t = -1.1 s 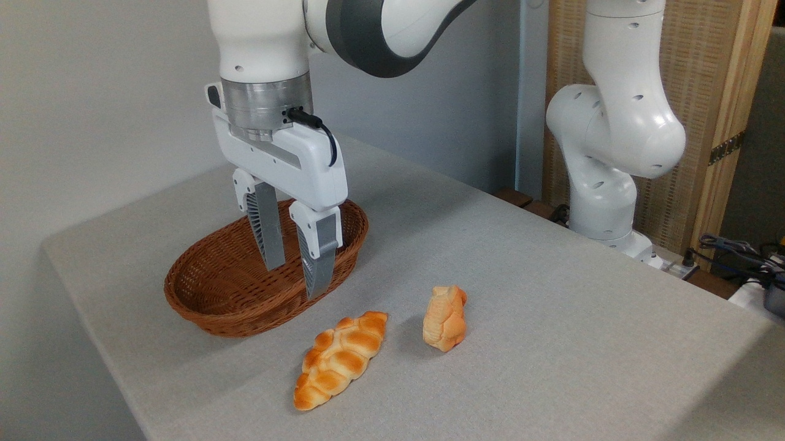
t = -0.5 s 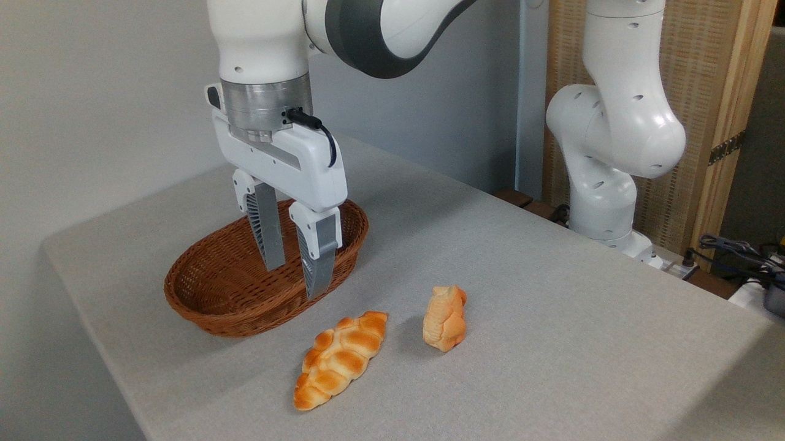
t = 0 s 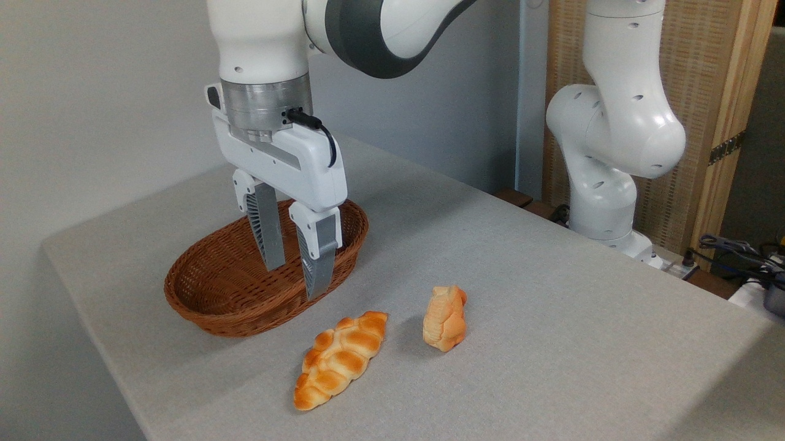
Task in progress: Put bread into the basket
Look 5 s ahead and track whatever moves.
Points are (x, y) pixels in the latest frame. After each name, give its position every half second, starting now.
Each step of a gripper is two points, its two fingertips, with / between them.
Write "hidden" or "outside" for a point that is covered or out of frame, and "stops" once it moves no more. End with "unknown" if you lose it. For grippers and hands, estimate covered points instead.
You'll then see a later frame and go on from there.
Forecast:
robot gripper: (275, 267)/(314, 296) (275, 267)/(314, 296) (275, 268)/(314, 297) (275, 268)/(314, 298) (275, 268)/(313, 297) (275, 267)/(313, 296) (275, 267)/(313, 296) (275, 267)/(313, 296) (275, 267)/(313, 296) (286, 273)/(326, 302) (327, 287)/(370, 317)

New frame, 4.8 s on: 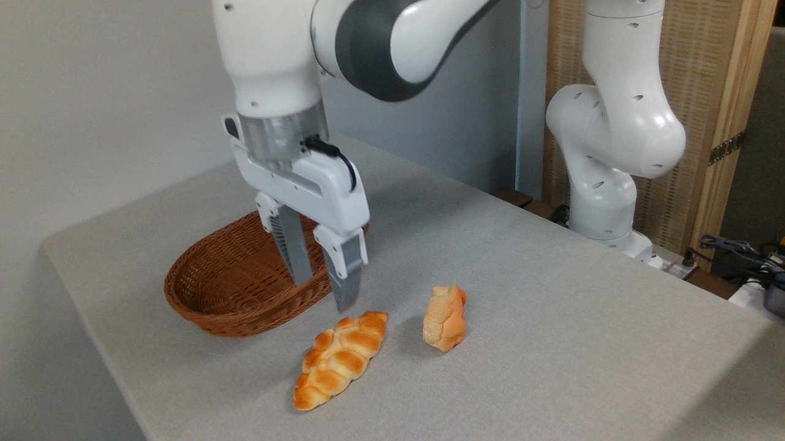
small bread roll: (445, 318) (445, 318) (445, 318) (445, 318) (445, 318) (443, 318) (442, 318) (438, 316) (371, 297) (305, 277) (265, 266)
robot gripper: (303, 282)/(345, 310) (363, 296)/(409, 328) (394, 300)/(440, 333) (407, 298)/(451, 329) (419, 296)/(462, 324) (426, 298)/(459, 321) (428, 300)/(457, 320) (426, 295)/(449, 314) (361, 274)/(384, 294) (295, 254)/(319, 274) (256, 241)/(280, 262)

